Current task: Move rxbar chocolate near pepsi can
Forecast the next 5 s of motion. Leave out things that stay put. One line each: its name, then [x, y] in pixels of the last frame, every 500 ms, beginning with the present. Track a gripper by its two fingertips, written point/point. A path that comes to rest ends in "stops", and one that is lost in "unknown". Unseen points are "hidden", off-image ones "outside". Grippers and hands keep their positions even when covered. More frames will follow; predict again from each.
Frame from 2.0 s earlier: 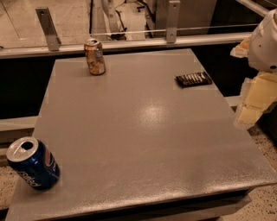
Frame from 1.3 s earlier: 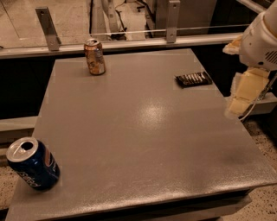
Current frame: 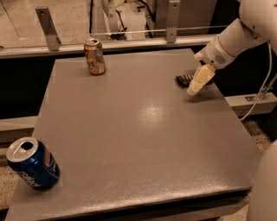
black rxbar chocolate bar: [193, 80] [194, 80] [194, 80] [187, 86] stops
robot gripper with yellow fingers: [190, 93]/[195, 57] [187, 89]/[191, 64] [187, 82]/[189, 71] [182, 74]/[180, 71] [171, 76]/[168, 72] [173, 80]/[171, 76] [176, 84]/[174, 81] [180, 96]/[178, 70] [184, 103]/[181, 65] [180, 100]/[178, 74] [178, 97]/[177, 79]

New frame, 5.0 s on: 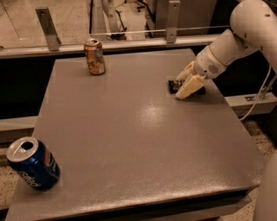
black rxbar chocolate bar: [187, 87] [186, 88] [183, 83] [173, 74] [166, 70] [147, 78] [124, 95] [109, 116] [98, 130] [89, 138] [83, 143]
robot gripper with yellow fingers: [178, 97]/[177, 79] [177, 93]/[176, 79] [174, 88]/[172, 74] [163, 79]/[161, 61] [157, 76]/[153, 57] [139, 85]/[133, 66] [116, 103]/[109, 82] [101, 125]/[94, 105] [90, 140]/[82, 120] [81, 149]/[73, 129] [75, 154]/[67, 133]

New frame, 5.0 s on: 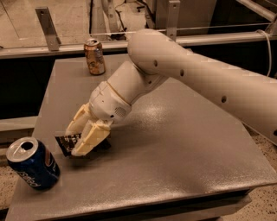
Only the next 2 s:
black rxbar chocolate bar: [83, 143] [83, 148] stops
robot gripper with yellow fingers: [75, 154]/[67, 133] [75, 157]/[65, 132] [87, 168]/[64, 116] [104, 160]/[80, 100] [137, 132]/[118, 70]

